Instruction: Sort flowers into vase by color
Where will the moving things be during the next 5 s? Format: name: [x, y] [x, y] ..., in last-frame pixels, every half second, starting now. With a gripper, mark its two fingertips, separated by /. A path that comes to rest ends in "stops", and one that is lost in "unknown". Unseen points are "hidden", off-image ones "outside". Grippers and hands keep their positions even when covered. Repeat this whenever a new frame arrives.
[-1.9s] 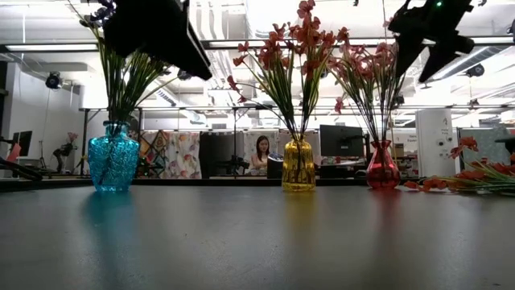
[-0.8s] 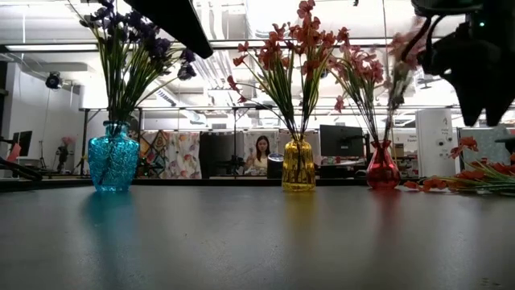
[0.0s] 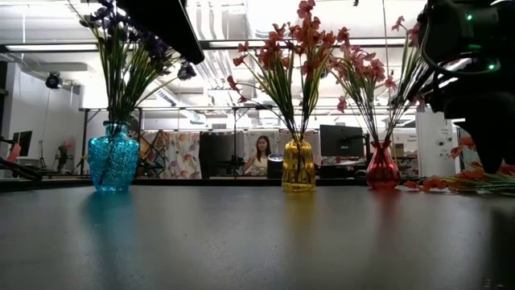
orange flower bunch: [476, 176] [475, 177] [465, 177] [445, 177] [433, 177] [429, 178] [428, 176] [401, 150] [371, 110] [337, 67] [303, 24]
pink flower bunch: [411, 87] [411, 88] [409, 86] [406, 83] [404, 81] [403, 81] [402, 81] [405, 77] [407, 74] [409, 73] [411, 72]
right gripper: [491, 173]/[512, 167] [503, 185]/[513, 178] [504, 191]/[508, 186] [494, 188]/[500, 186] [491, 185]/[497, 183] [483, 201]/[489, 197] [482, 199]/[488, 196] [445, 177]/[451, 175] [401, 133]/[408, 131] [351, 75]/[357, 72] [300, 16]/[306, 14]

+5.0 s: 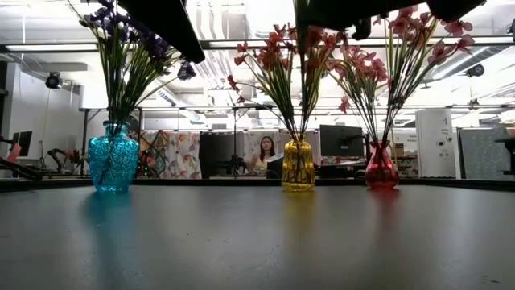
orange flower bunch: [303, 24] [298, 37] [296, 43] [295, 47] [295, 51] [294, 55] [290, 68] [287, 83] [286, 86] stops
yellow glass vase: [299, 164] [299, 164] [299, 164] [298, 164] [296, 164] [294, 164] [288, 164] stops
right gripper: [300, 16]/[306, 14] [295, 29]/[302, 26] [292, 37]/[298, 34] [291, 41]/[297, 39] [290, 45]/[296, 43] [289, 49]/[296, 46] [286, 53]/[296, 53] [279, 54]/[302, 57] [282, 57]/[306, 57] [283, 59]/[308, 58] outside

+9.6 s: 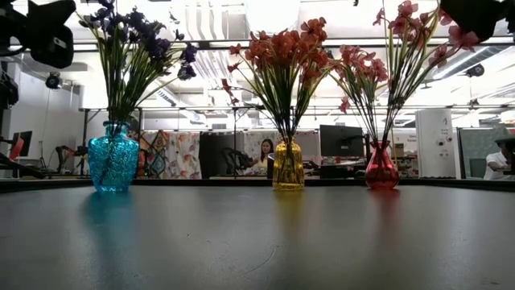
left gripper: [75, 4]/[29, 1] [76, 6]/[29, 2] [76, 10]/[30, 5] [76, 13]/[32, 8] [76, 12]/[32, 8] [76, 12]/[32, 8] [76, 12]/[33, 7] [75, 17]/[35, 6] [75, 23]/[38, 5] [72, 25]/[36, 4] [62, 22]/[20, 2]
right gripper: [440, 4]/[464, 0] [439, 4]/[465, 0] [437, 12]/[463, 2] [430, 33]/[452, 10] stops

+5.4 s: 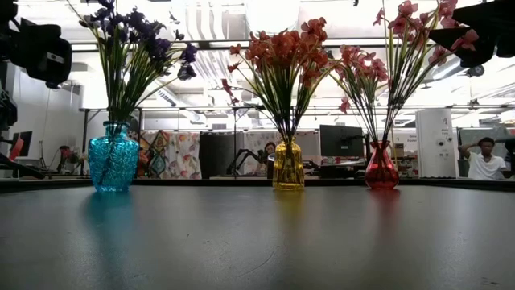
left gripper: [60, 30]/[16, 8] [69, 35]/[31, 14] [72, 27]/[35, 4] [67, 28]/[27, 4] [64, 27]/[23, 4] stops

